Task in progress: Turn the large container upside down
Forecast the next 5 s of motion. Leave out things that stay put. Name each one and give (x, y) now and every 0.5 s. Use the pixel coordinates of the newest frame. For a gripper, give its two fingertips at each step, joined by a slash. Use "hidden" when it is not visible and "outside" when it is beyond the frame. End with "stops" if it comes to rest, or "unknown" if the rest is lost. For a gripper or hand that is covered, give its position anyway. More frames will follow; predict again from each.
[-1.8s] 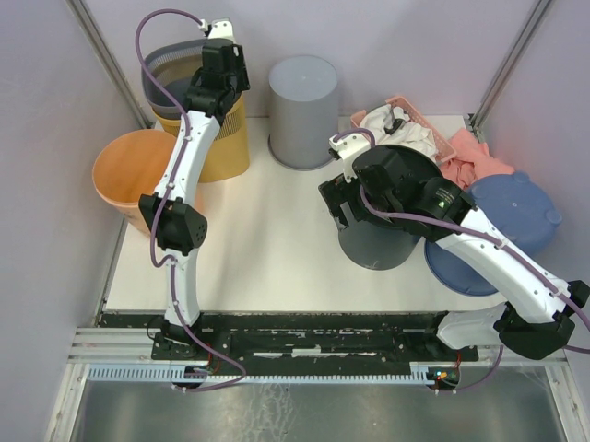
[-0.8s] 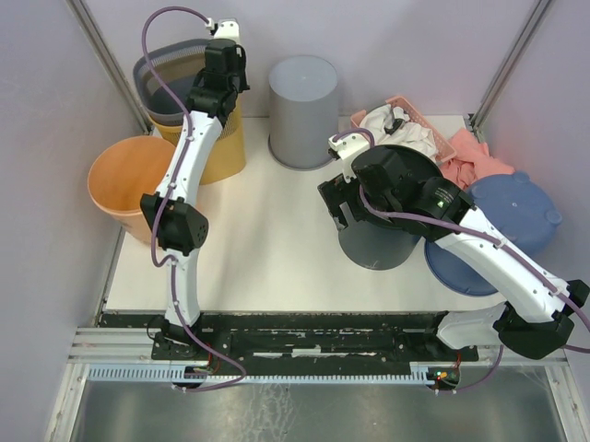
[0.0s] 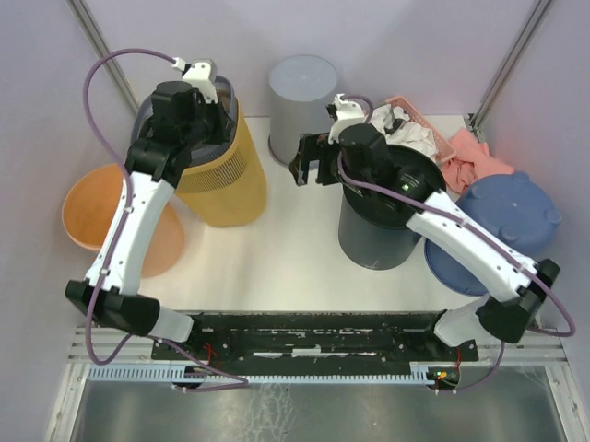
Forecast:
gray ribbed square bin: (199, 146) (214, 153) (216, 148) (217, 141) (188, 73) (178, 87) (170, 111) (176, 122) (196, 149) (246, 208) (258, 222)
yellow ribbed square bin: (213, 162) (226, 171) (228, 171) (229, 171) (225, 167) (215, 153) (204, 137) (202, 135) stops
robot's left gripper: (233, 122)/(233, 122) (243, 133)/(243, 133) (243, 136)/(243, 136) (250, 112)/(250, 112) (198, 48)/(198, 48) (162, 56)/(162, 56) (141, 97)/(141, 97) (144, 103)/(144, 103) (175, 133)/(175, 133) (223, 191)/(223, 191) (221, 195)/(221, 195)
robot's right gripper: (291, 164)/(324, 159) (257, 150)/(284, 157) (248, 139)/(273, 151) (261, 141)/(285, 155) (261, 148)/(285, 162) (260, 149)/(270, 154) (237, 126)/(254, 136) (247, 96)/(272, 110) (369, 100)/(403, 114) (374, 169)/(410, 162) (306, 208)/(335, 192)

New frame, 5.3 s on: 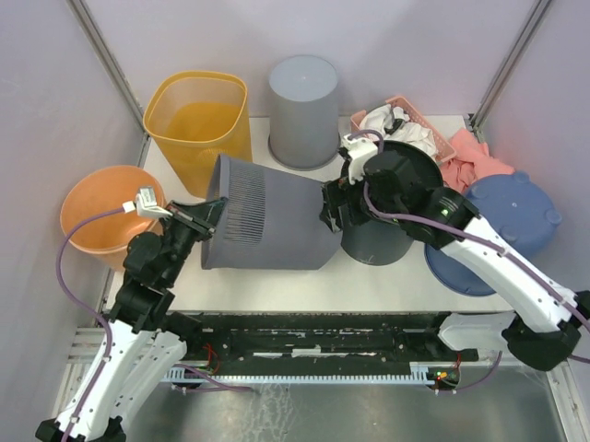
gray ribbed square bin: (268, 216) (281, 230) (281, 229) (281, 227) (281, 227) (281, 230) (275, 230) (273, 227) (285, 225) (301, 224) (307, 222)
black round bucket: (390, 203) (393, 202) (401, 192) (414, 196) stops
robot's left gripper: (225, 198)/(225, 198) (217, 216)/(236, 206) (205, 219)/(227, 210) (207, 220)/(230, 211) (200, 221)/(223, 212) (210, 225)/(218, 222) (214, 222)/(220, 219) (210, 219)/(216, 216) (211, 217)/(221, 212) (222, 226)/(238, 220) (226, 235)/(244, 229)
robot's right gripper: (322, 214)/(352, 199) (335, 227)/(366, 210) (332, 210)/(366, 199) (353, 207)/(389, 198) (316, 213)/(348, 204) (319, 218)/(350, 215) (309, 220)/(337, 219) (307, 211)/(332, 212) (304, 193)/(328, 193) (278, 193)/(295, 185) (282, 209)/(303, 195)

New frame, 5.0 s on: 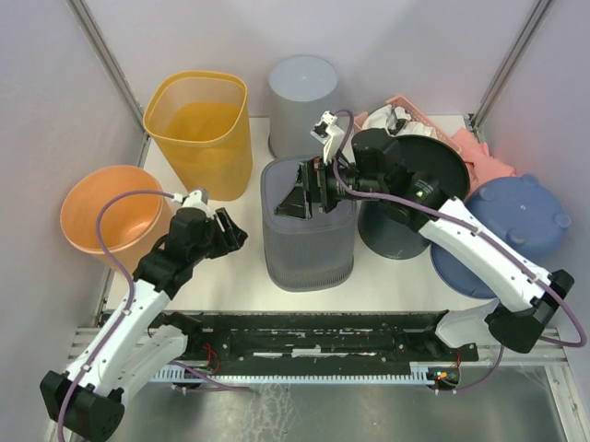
gray ribbed square bin: (308, 224) (299, 210) (290, 196) (284, 186) (284, 186) (284, 186) (281, 184) (235, 159) (213, 150) (193, 135) (190, 132)
yellow ribbed square bin: (200, 134) (200, 134) (200, 134) (200, 134) (200, 134) (190, 142) (135, 74) (97, 79) (105, 75) (115, 86) (161, 107)
robot's left gripper: (227, 239)/(244, 233) (213, 186)/(238, 179) (206, 121)/(242, 116) (214, 103)/(249, 102) (226, 113)/(252, 113) (231, 115)/(231, 115) (184, 58)/(184, 58) (84, 55)/(84, 55) (105, 56)/(105, 56) (115, 67)/(115, 67) (133, 71)/(133, 71)
robot's right gripper: (276, 209)/(296, 198) (339, 258)/(355, 228) (305, 258)/(325, 237) (288, 220)/(315, 206) (331, 215)/(362, 200) (315, 223)/(345, 207) (300, 220)/(328, 206) (254, 196)/(280, 182) (233, 192)/(258, 181) (211, 183)/(234, 174) (263, 216)/(285, 204)

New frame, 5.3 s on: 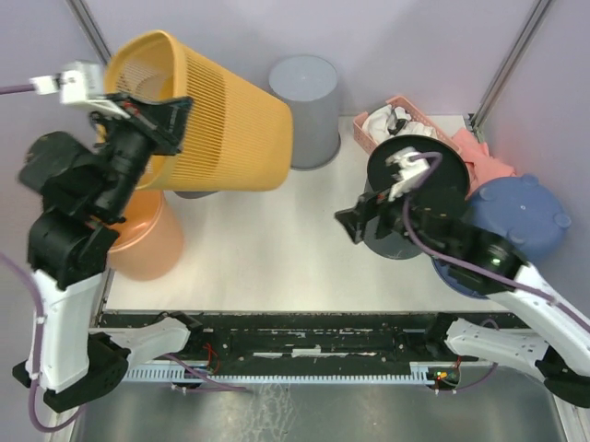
yellow ribbed square bin: (192, 120) (239, 168) (287, 217) (301, 227) (298, 227) (287, 232) (278, 235) (278, 232) (285, 224) (295, 214) (289, 213)
robot's left gripper: (194, 96)/(194, 96) (252, 171)/(252, 171) (239, 198)/(244, 193) (232, 225)/(248, 213) (233, 223)/(243, 216) (220, 224)/(223, 221) (210, 227)/(214, 224) (210, 227)/(214, 224) (214, 224)/(218, 221) (237, 239)/(242, 236) (216, 205)/(227, 201)
robot's right gripper: (335, 212)/(366, 196) (333, 197)/(367, 186) (318, 205)/(349, 200) (322, 202)/(353, 194) (325, 202)/(357, 194) (328, 198)/(360, 189) (318, 202)/(349, 196) (305, 209)/(333, 208) (302, 179)/(328, 178) (263, 191)/(284, 184) (333, 225)/(356, 201)

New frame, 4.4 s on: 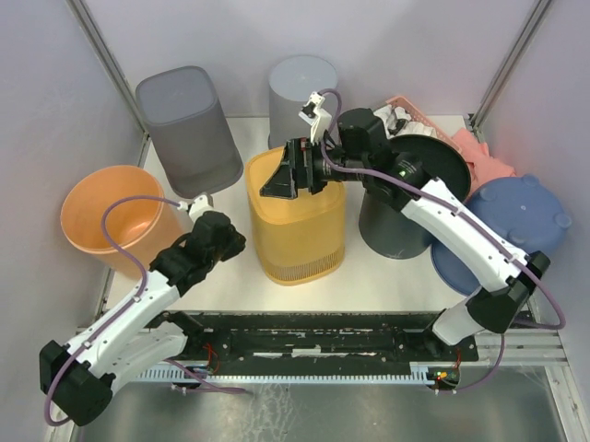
gray ribbed square bin: (190, 132) (190, 132) (190, 132) (187, 131) (184, 129) (184, 129) (181, 127) stops
yellow ribbed square bin: (296, 215) (289, 214) (286, 209) (259, 171) (258, 168) (258, 168) (258, 162) (257, 156) stops
orange bucket: (121, 222) (121, 222) (121, 222) (121, 222) (121, 222) (121, 222) (121, 222) (121, 222) (121, 222) (127, 224) (165, 228)
light gray round bucket: (304, 112) (304, 112) (304, 112) (304, 112) (304, 112) (304, 112) (309, 111) (314, 111) stops
robot's left gripper: (237, 240)/(242, 237) (219, 208)/(229, 204) (195, 202)/(215, 196) (176, 212)/(201, 203) (178, 214)/(202, 206) (176, 210)/(201, 201) (169, 215)/(194, 206) (164, 219)/(194, 208) (145, 209)/(178, 196) (171, 207)/(180, 203) (198, 202)/(198, 202)
robot's right gripper: (263, 190)/(283, 183) (327, 214)/(352, 192) (288, 262)/(308, 243) (254, 181)/(285, 177) (261, 194)/(291, 191) (240, 226)/(266, 218) (245, 206)/(272, 206) (256, 192)/(283, 196) (285, 228)/(312, 223) (321, 226)/(350, 220) (345, 209)/(378, 203)

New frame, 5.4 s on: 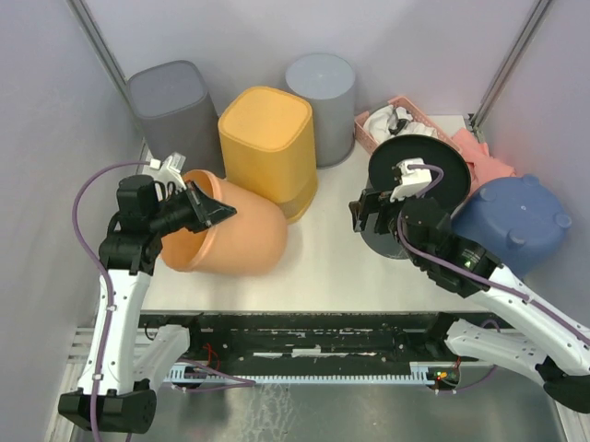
yellow ribbed square bin: (268, 155) (278, 167) (282, 172) stops
orange bucket: (222, 226) (263, 252) (280, 264) (268, 264) (264, 268) (260, 269) (260, 267) (260, 263) (251, 259) (259, 284) (294, 292)
robot's left gripper: (236, 211)/(236, 211) (255, 223)/(255, 223) (242, 240)/(256, 231) (222, 235)/(238, 230) (222, 234)/(235, 230) (197, 235)/(224, 229) (191, 242)/(213, 238) (211, 239)/(215, 238) (209, 224)/(212, 223) (231, 231)/(231, 231) (241, 223)/(241, 223)
robot's right gripper: (352, 202)/(386, 196) (324, 201)/(355, 194) (332, 227)/(363, 224) (322, 248)/(347, 258) (303, 245)/(318, 255) (301, 246)/(317, 255) (297, 243)/(318, 252) (296, 243)/(314, 249) (291, 247)/(306, 249) (271, 235)/(280, 229) (246, 261)/(260, 252)

